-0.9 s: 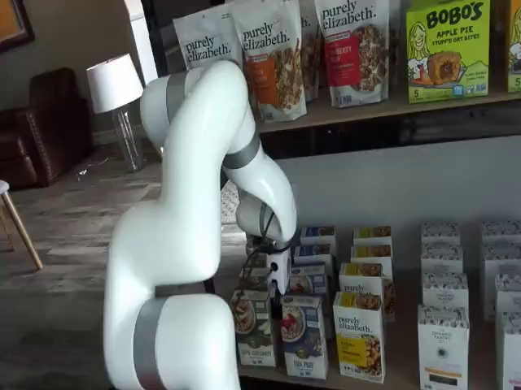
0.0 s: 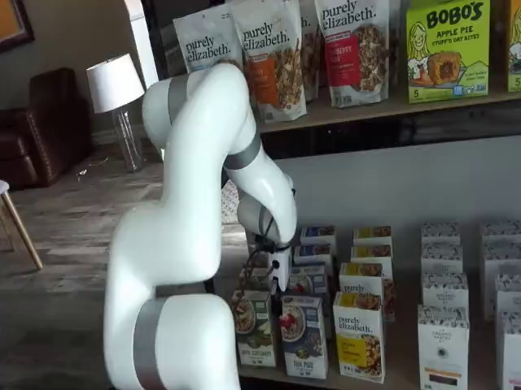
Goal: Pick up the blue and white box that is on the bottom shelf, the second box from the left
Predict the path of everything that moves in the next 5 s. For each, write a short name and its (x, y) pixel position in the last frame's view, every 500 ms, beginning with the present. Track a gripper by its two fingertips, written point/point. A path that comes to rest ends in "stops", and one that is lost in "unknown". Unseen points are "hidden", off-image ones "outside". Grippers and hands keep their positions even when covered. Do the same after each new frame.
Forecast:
gripper: (277, 311)/(283, 285) (282, 312)/(288, 286) (285, 313)/(291, 287) (289, 314)/(295, 288) (294, 314)/(299, 289) (296, 316)/(301, 292) (297, 320)/(302, 296) (297, 321)/(302, 297) (298, 320)/(302, 301) (297, 320)/(301, 302) (297, 318)/(300, 305)

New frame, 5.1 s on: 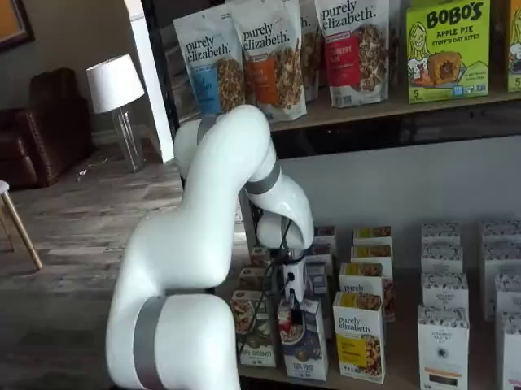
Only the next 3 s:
blue and white Flax Plus box: (303, 339) (300, 341) (291, 341) (282, 342) (274, 340) (264, 326) (254, 312)
gripper: (297, 318)/(300, 306) (295, 319)/(298, 307) (287, 319)/(290, 306) (276, 319)/(279, 306) (267, 320)/(271, 306) (254, 310)/(259, 296) (242, 287)/(247, 273)

